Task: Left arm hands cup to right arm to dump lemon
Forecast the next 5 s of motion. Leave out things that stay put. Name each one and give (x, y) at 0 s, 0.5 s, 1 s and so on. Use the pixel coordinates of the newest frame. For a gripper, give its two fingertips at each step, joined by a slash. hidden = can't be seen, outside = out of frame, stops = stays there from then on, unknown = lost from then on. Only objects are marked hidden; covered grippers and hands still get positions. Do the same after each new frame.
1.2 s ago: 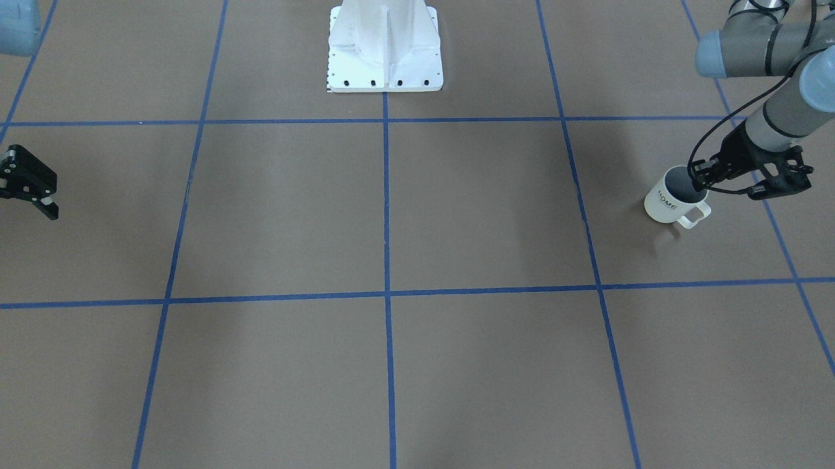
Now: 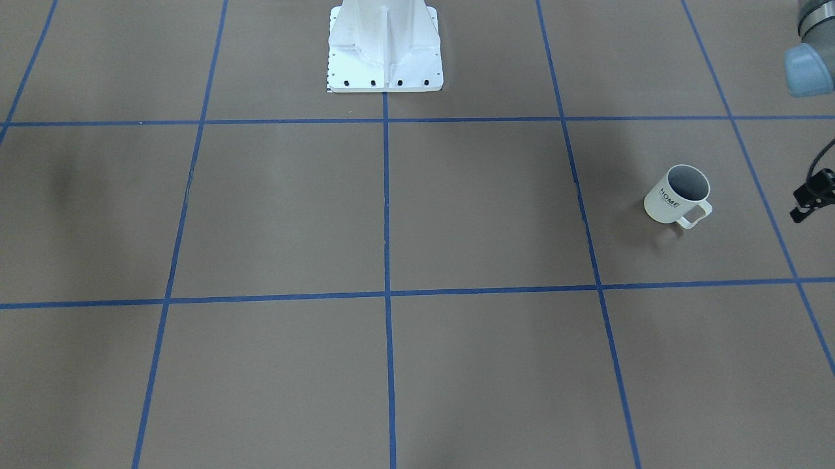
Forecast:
robot's left gripper: outside/(788, 215) outside outside outside outside stops

